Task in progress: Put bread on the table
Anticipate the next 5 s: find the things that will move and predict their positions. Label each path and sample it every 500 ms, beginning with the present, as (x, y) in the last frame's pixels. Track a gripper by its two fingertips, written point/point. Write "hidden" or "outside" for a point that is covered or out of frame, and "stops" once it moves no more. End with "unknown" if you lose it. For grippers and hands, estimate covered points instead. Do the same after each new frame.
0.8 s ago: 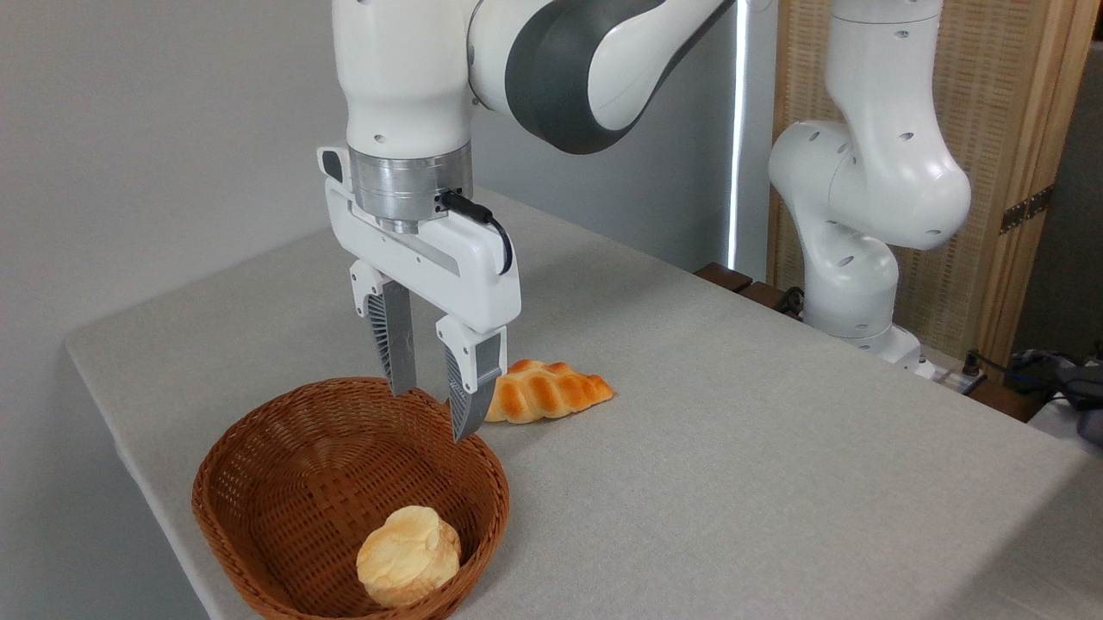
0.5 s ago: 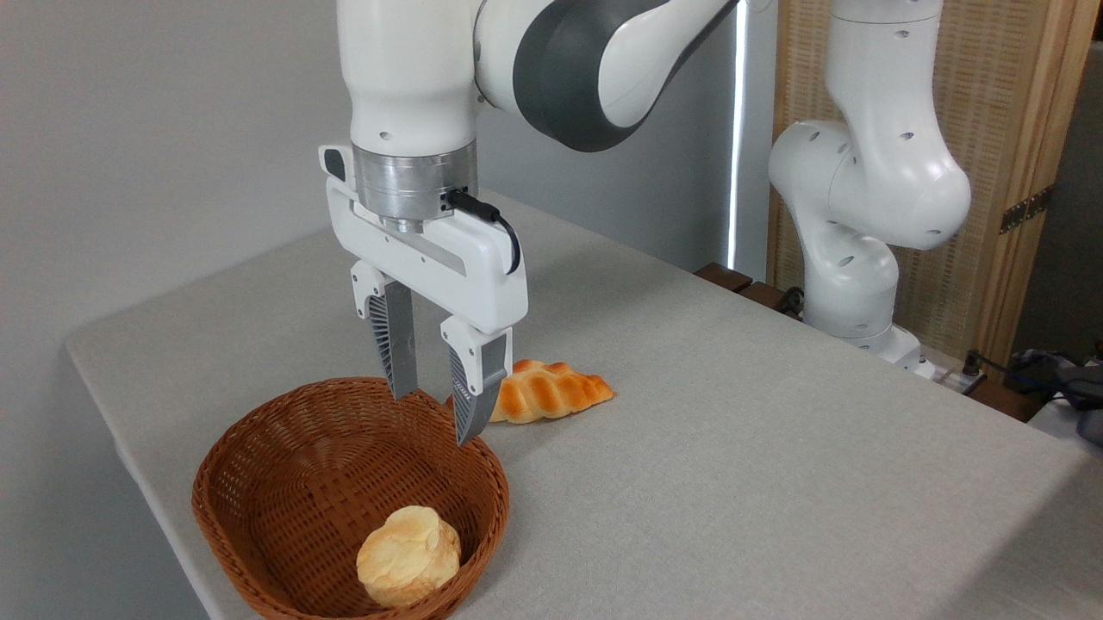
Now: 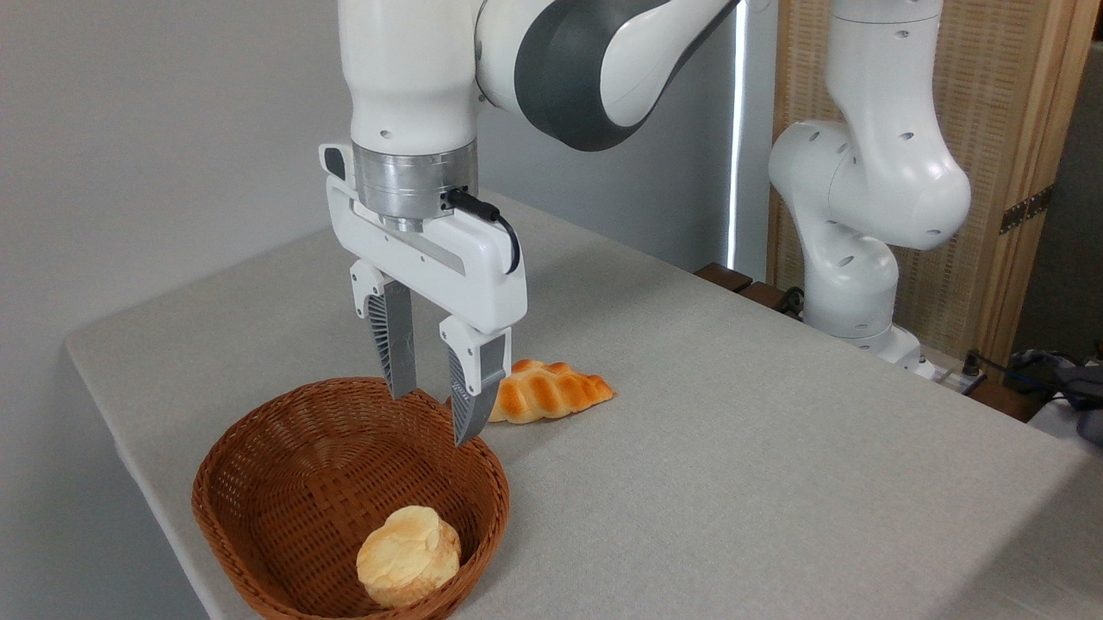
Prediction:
round pale bread roll: (408, 556) (408, 556) (408, 556) (408, 556) (408, 556) (407, 556) (406, 556) (405, 556) (399, 539) (446, 472) (495, 425)
robot gripper: (402, 396)/(464, 444) (414, 403)/(464, 455) (403, 446)/(446, 499) (390, 490)/(428, 546) (393, 520)/(428, 577) (395, 527)/(426, 581) (395, 529)/(423, 576) (395, 532)/(420, 570) (385, 517)/(414, 545) (427, 448)/(462, 477) (475, 403)/(512, 431)

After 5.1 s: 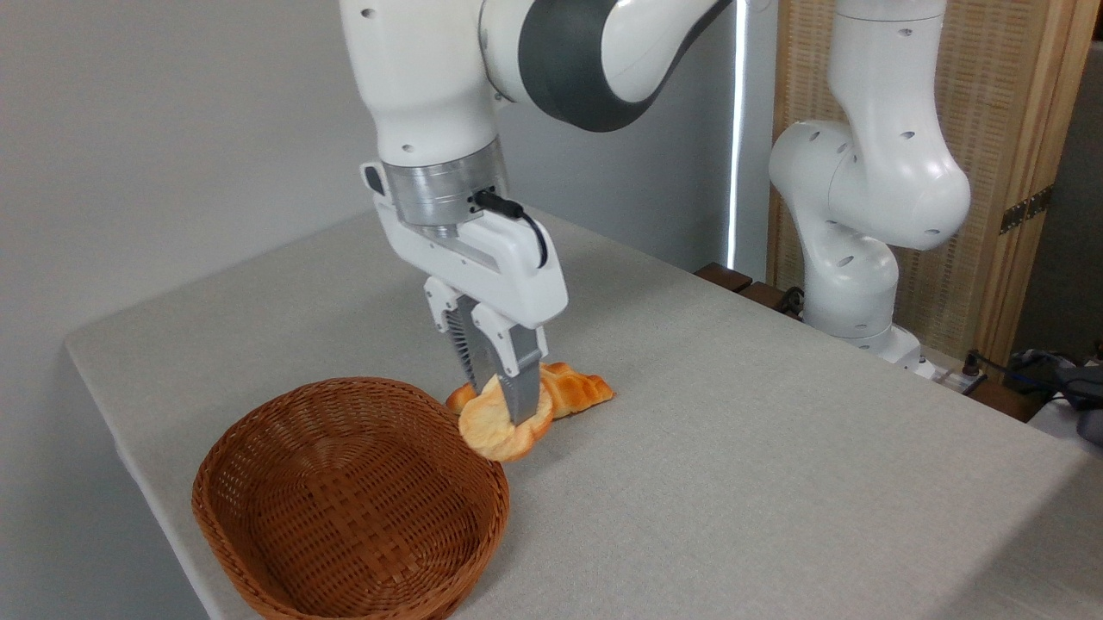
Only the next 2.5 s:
round pale bread roll: (505, 415) (545, 391) (546, 391) (544, 407) stops
robot gripper: (484, 394)/(522, 422) (524, 374)/(558, 401) (526, 375)/(560, 401) (522, 374)/(565, 409) (508, 368)/(558, 408) (485, 365)/(541, 406)

